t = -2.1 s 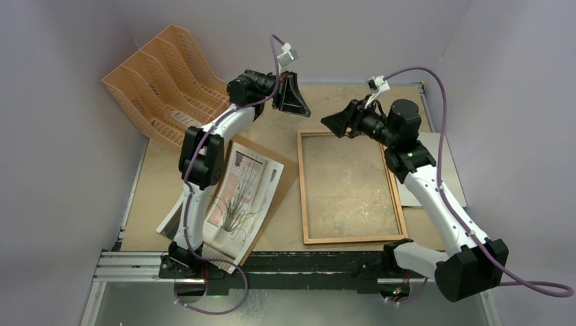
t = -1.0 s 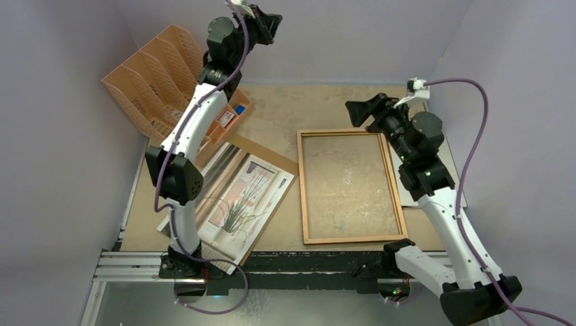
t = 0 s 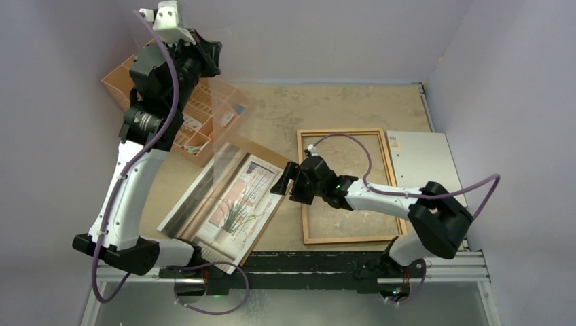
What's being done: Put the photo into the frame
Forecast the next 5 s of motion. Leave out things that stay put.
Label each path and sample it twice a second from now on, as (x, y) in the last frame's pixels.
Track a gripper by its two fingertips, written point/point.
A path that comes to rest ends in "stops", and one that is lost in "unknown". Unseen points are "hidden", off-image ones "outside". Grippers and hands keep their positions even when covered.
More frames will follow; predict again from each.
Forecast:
clear glazing sheet: (205, 99) (216, 102) (226, 104) (241, 98) (263, 90) (285, 79) (294, 82) (297, 89) (297, 90) (302, 87) (337, 86)
robot's left gripper: (217, 42)/(219, 42) (208, 52)/(210, 51) (211, 45)/(213, 45) (224, 48)/(226, 48) (250, 48)/(252, 49) (243, 38)/(245, 39) (234, 39)/(235, 41) (233, 43)/(234, 45) (226, 46)/(228, 48) (177, 65)/(210, 62) (247, 127)/(269, 126)
robot's right gripper: (272, 190)/(289, 197) (265, 195)/(284, 204) (262, 188)/(281, 196) (275, 154)/(294, 160) (296, 111)/(314, 108) (326, 94)/(341, 79) (319, 120)/(321, 104) (322, 129)/(321, 117) (323, 118)/(323, 118) (325, 104)/(325, 104) (351, 96)/(351, 96)

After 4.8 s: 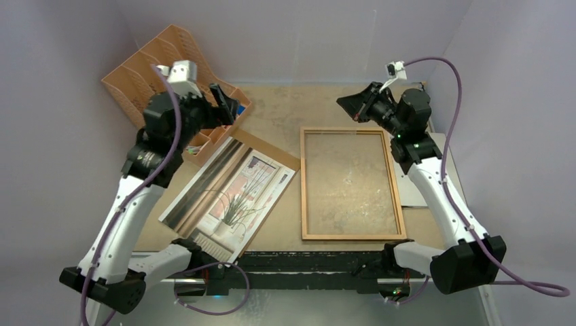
clear glazing sheet: (320, 86) (374, 86) (378, 90) (370, 90) (347, 92) (334, 108) (327, 128) (321, 146) (320, 158) (320, 165) (320, 169)
wooden picture frame: (351, 183) (351, 183) (351, 183) (341, 176) (329, 166) (322, 174) stops
robot's left gripper: (213, 103)/(239, 101) (282, 169)/(302, 170) (300, 184)/(309, 184) (295, 169)/(298, 169) (281, 163)/(285, 163) (274, 168)/(279, 168) (268, 157)/(280, 157) (255, 161)/(266, 159) (253, 162)/(264, 160) (263, 165)/(274, 164) (272, 165)/(281, 165)
robot's right gripper: (340, 98)/(340, 98) (371, 99)/(371, 99) (374, 103)/(374, 103) (368, 100)/(368, 100) (346, 104)/(346, 104) (339, 114)/(339, 114) (331, 133)/(331, 133) (326, 142)/(326, 142) (331, 153)/(331, 153) (338, 159)/(338, 159) (342, 160)/(342, 160)

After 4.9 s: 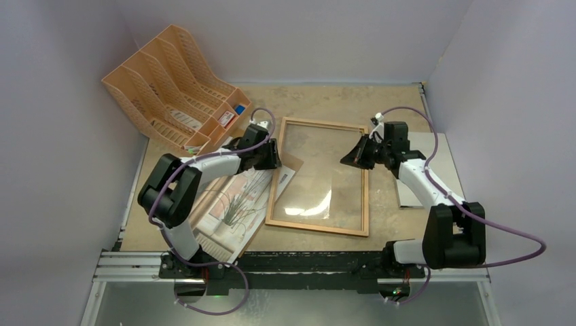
clear glazing sheet: (320, 169) (320, 170) (321, 172) (321, 173) (320, 173) (319, 173) (318, 174) (318, 176) (317, 178) stops
robot's right gripper: (342, 160)/(342, 160) (343, 160)/(343, 160) (344, 165)/(344, 165) (343, 166)/(343, 166) (341, 162)/(341, 162) (338, 163)/(338, 163) (337, 167)/(338, 167) (337, 171)/(340, 173) (337, 176)/(340, 178) (335, 180)/(335, 180) (334, 182)/(336, 183)

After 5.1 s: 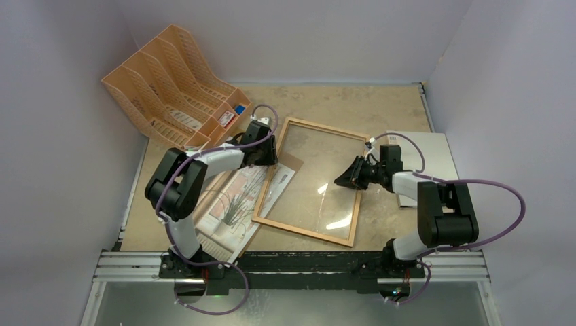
clear glazing sheet: (315, 180) (315, 180) (315, 180) (315, 179) (319, 172) (323, 165) (325, 164) stops
wooden picture frame: (315, 180) (315, 180) (315, 180) (315, 179) (319, 172) (323, 165) (325, 164) stops
robot's left gripper: (269, 161)/(277, 160) (271, 161)/(276, 160) (271, 160)/(276, 160) (271, 160)/(279, 160) (274, 161)/(282, 160) (278, 158)/(286, 157) (282, 154)/(291, 153) (258, 145)/(274, 143) (237, 146)/(254, 142) (223, 164)/(240, 160) (221, 167)/(239, 163)
robot's right gripper: (334, 181)/(336, 182) (334, 180)/(339, 183) (348, 172)/(359, 179) (354, 174)/(368, 183) (350, 167)/(363, 175) (354, 151)/(366, 159) (358, 146)/(373, 156) (351, 132)/(366, 143) (274, 187)/(285, 194) (243, 250)/(254, 254) (238, 248)/(246, 252)

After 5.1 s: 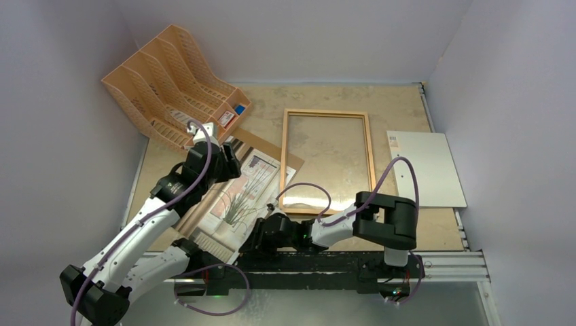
photo of a plant: (228, 198) (228, 198) (228, 198) (228, 198) (228, 197) (228, 195) (229, 194) (230, 191) (231, 188) (231, 183) (231, 178)
robot's right gripper: (240, 249)/(247, 253) (241, 241)/(245, 244) (239, 239)/(245, 243) (242, 244)/(246, 246) (240, 244)/(244, 246) (237, 239)/(242, 243) (242, 230)/(247, 234) (243, 223)/(248, 228) (245, 223)/(248, 225) (245, 220)/(245, 220) (241, 208)/(241, 208)

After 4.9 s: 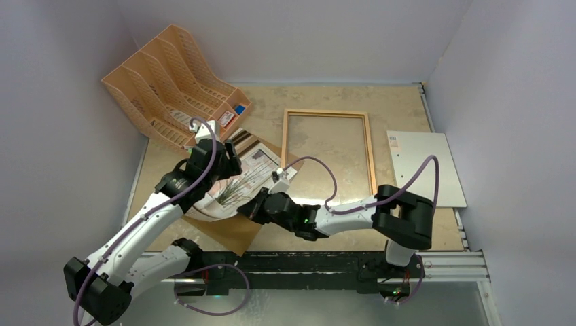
photo of a plant: (231, 178) (227, 180) (218, 188) (217, 193) (226, 196) (225, 196) (225, 196) (225, 197) (226, 198) (236, 186) (255, 162)
robot's left gripper: (220, 165)/(239, 161) (216, 164)/(235, 160) (206, 158)/(226, 153) (203, 155)/(223, 151) (204, 155)/(225, 151) (207, 156)/(228, 152) (209, 158)/(229, 154) (210, 158)/(230, 154) (210, 159)/(231, 155) (212, 158)/(232, 155) (241, 149)/(260, 150)
robot's right gripper: (239, 208)/(239, 208) (240, 206)/(240, 206) (222, 225)/(222, 225) (207, 223)/(207, 223) (247, 213)/(249, 213) (264, 209)/(277, 212) (262, 208)/(274, 211) (259, 199)/(269, 202) (258, 195)/(266, 198) (263, 184)/(263, 184) (287, 150)/(287, 150)

